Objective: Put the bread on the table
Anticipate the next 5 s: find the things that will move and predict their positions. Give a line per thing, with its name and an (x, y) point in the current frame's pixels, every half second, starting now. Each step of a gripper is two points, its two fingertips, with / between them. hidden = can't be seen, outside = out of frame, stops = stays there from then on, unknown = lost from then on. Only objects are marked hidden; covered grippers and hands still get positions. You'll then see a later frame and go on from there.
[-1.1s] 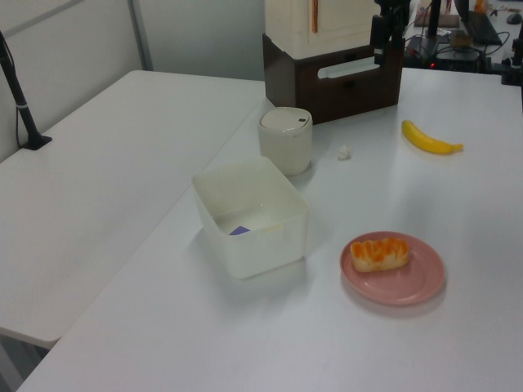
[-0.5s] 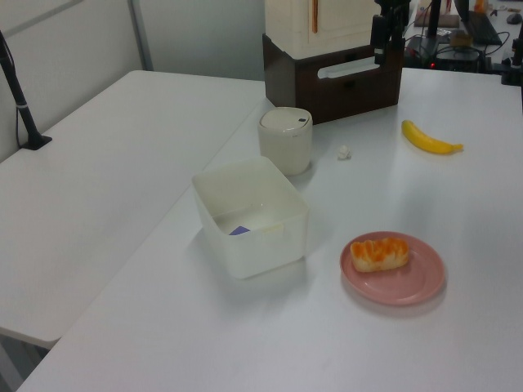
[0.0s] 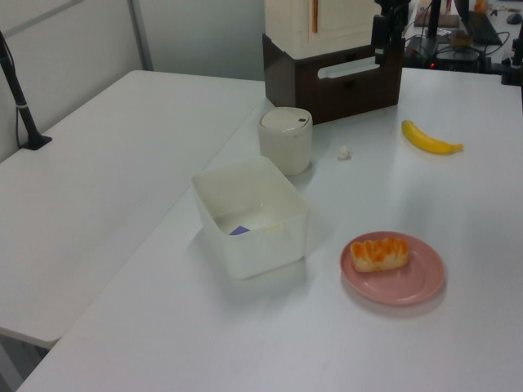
orange-topped bread roll: (380, 255) (380, 255) (380, 255) (380, 255) (380, 255) (380, 255) (379, 253) (379, 249) (382, 243) (381, 200) (379, 174)
gripper: (394, 51)/(381, 65) (395, 58)/(382, 73) (390, 124)/(385, 149) (397, 158)/(397, 190) (397, 187)/(399, 224) (387, 228)/(394, 266) (381, 228)/(387, 264) (382, 244)/(384, 253) (387, 240)/(388, 244) (384, 193)/(385, 196) (380, 167)/(381, 170)

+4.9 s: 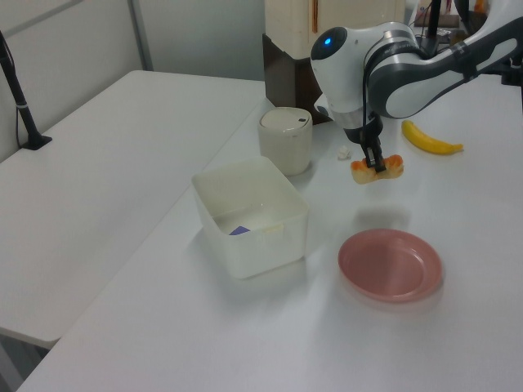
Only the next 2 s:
orange-topped bread roll: (377, 169) (390, 197) (398, 177) stops
gripper: (381, 167)/(381, 170) (377, 159)/(380, 177) (371, 94)/(365, 122) (385, 57)/(370, 73) (393, 43)/(376, 54)

